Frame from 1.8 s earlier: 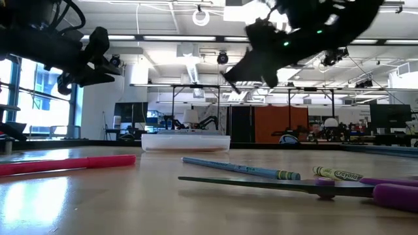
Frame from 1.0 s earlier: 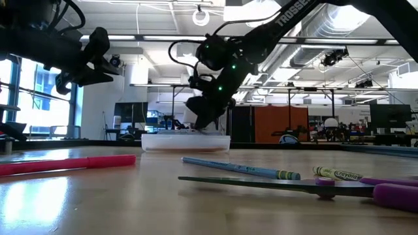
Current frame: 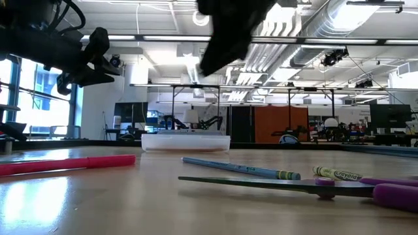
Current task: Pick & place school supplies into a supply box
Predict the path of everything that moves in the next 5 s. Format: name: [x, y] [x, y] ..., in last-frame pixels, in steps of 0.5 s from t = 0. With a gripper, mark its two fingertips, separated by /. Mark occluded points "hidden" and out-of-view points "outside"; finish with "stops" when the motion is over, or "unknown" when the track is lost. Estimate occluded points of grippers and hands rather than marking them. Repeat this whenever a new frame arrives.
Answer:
robot's left gripper: [115, 80]/[121, 73] [115, 80]/[122, 73] [115, 76]/[121, 69] [118, 70]/[124, 63] [119, 69]/[125, 61] [122, 68]/[127, 59] [122, 68]/[127, 59] [122, 68]/[127, 59] [121, 69]/[126, 60] [128, 64]/[131, 54] [145, 52]/[146, 42]
robot's right gripper: [199, 72]/[201, 76] [384, 36]/[383, 46] outside outside outside outside outside outside outside outside [305, 20]/[302, 26]

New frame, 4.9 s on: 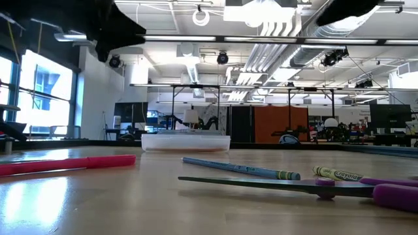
yellow Crayola crayon: [340, 175] [340, 175] [340, 175] [340, 175] [336, 175] [326, 175] [312, 175] [299, 176] [260, 145] [215, 125] [182, 127]
blue pencil: [241, 168] [241, 168] [241, 168] [241, 168] [241, 168] [241, 168] [240, 168] [237, 169] [207, 162] [190, 156] [195, 153]
robot's left gripper: [145, 40]/[145, 30] [140, 73]/[140, 63] [143, 82]/[145, 76] [142, 83]/[145, 75] [143, 83]/[146, 75] stops
robot's right gripper: [328, 18]/[321, 23] [295, 67]/[291, 76] [349, 99]/[320, 101] [351, 144]/[322, 140] [355, 186]/[323, 180] [333, 197]/[329, 196] [329, 193]/[312, 190] [330, 224]/[313, 220] [290, 176]/[287, 176] [202, 86]/[202, 86] [183, 127]/[183, 126]

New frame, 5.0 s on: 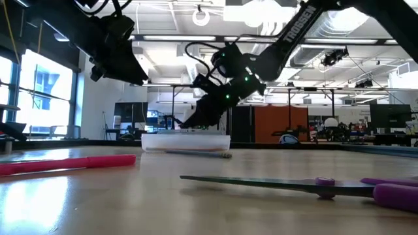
blue pencil: [195, 153] [197, 154] [196, 154] [195, 154] [196, 154] [192, 146] [171, 109] [178, 122] hidden hidden hidden
robot's right gripper: [183, 127]/[183, 126] [185, 138]/[189, 137] [184, 135]/[189, 133] [195, 127]/[199, 126] [214, 156]/[220, 155] [237, 170]/[239, 168] [207, 132]/[207, 132] [214, 132]/[214, 131] [210, 130]/[212, 128] [159, 74]/[156, 76] [98, 133]/[94, 133]

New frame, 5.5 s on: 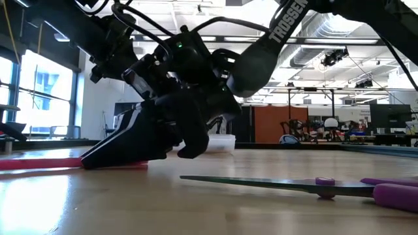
translucent white supply box: [187, 144] [187, 144] [187, 144] [185, 144] [175, 145] [163, 146] [163, 146] [180, 144] stops
pink marker pen: [72, 163] [92, 161] [178, 103] [197, 118] hidden hidden hidden hidden hidden hidden hidden
green pencil: hidden [65, 161] [65, 161] [65, 161] [65, 161] [65, 161] [65, 161] [65, 161] [65, 161] [65, 161] [75, 154]
robot's right gripper: [99, 185]/[96, 181] [103, 157]/[102, 158] [184, 104]/[184, 102] [191, 123]/[193, 122] [150, 125]/[150, 124] [131, 114]/[130, 113] [144, 127]/[138, 125] [157, 136]/[155, 131] [103, 120]/[102, 118] [104, 160]/[106, 157] [109, 178]/[109, 176]

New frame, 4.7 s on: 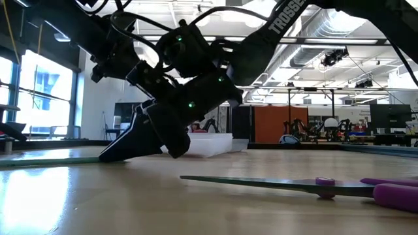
green pencil: [65, 161] [82, 150] [115, 138] [175, 130] [184, 134] hidden hidden hidden hidden hidden hidden
robot's right gripper: [111, 173]/[111, 167] [111, 175]/[111, 174] [156, 134]/[156, 134] [212, 108]/[212, 108] [200, 138]/[200, 138] [195, 131]/[196, 129] [235, 65]/[234, 66] outside outside outside outside

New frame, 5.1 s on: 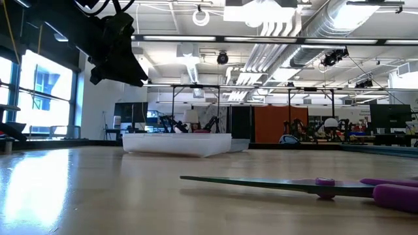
dark green crayon: hidden hidden hidden hidden hidden [309, 161] [270, 157] [277, 156] [294, 156] [311, 156] [328, 156]
robot's right gripper: outside outside outside outside outside [279, 113]/[277, 112] [263, 133]/[257, 131] [256, 157]/[250, 154] [250, 156]/[246, 154] [302, 112]/[298, 113] [322, 133]/[318, 133]

